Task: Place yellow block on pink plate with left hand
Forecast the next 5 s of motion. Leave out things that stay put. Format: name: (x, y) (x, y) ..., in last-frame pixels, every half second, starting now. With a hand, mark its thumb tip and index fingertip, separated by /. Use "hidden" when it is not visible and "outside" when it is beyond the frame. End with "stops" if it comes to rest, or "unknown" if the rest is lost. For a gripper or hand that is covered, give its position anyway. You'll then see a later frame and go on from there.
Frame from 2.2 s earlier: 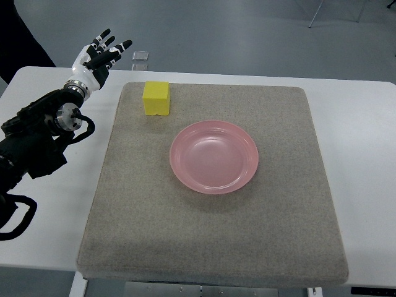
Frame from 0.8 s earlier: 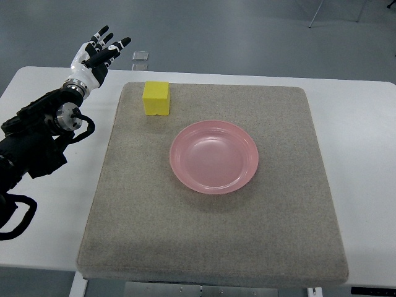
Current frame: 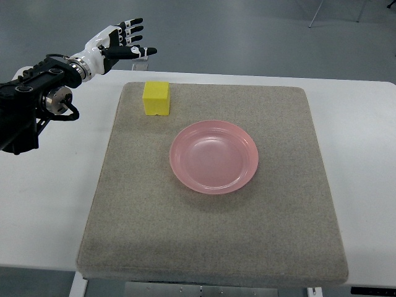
yellow block: (157, 98) (157, 98) (157, 98) (157, 98) (157, 98) (156, 99) (152, 104) (151, 98) (169, 91) (196, 101) (211, 124)
left robot hand: (155, 51)/(142, 20) (151, 90)/(158, 47) (143, 99)/(164, 60) (145, 109)/(168, 74) (150, 116)/(173, 83) (152, 117)/(172, 88) (153, 114)/(167, 96) (155, 105)/(165, 91) (172, 98)/(183, 84) (197, 109)/(211, 95) (210, 133)/(227, 120)

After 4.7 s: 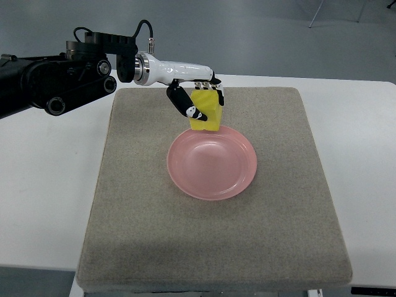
yellow block: (206, 110) (212, 132) (207, 141) (207, 144) (210, 144) stops
left robot hand: (206, 119)/(222, 105) (211, 142)/(229, 129) (207, 151)/(224, 139) (206, 154)/(224, 143) (204, 155)/(233, 133) (189, 135)/(225, 101) (160, 100)/(185, 61) (144, 74)/(150, 30) (146, 52)/(132, 12) (152, 43)/(137, 10) (137, 32)/(118, 12)

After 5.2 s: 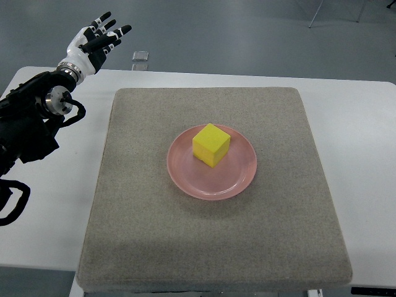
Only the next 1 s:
left robot hand: (131, 27)/(110, 13) (125, 21)/(109, 8) (123, 17)/(106, 6)

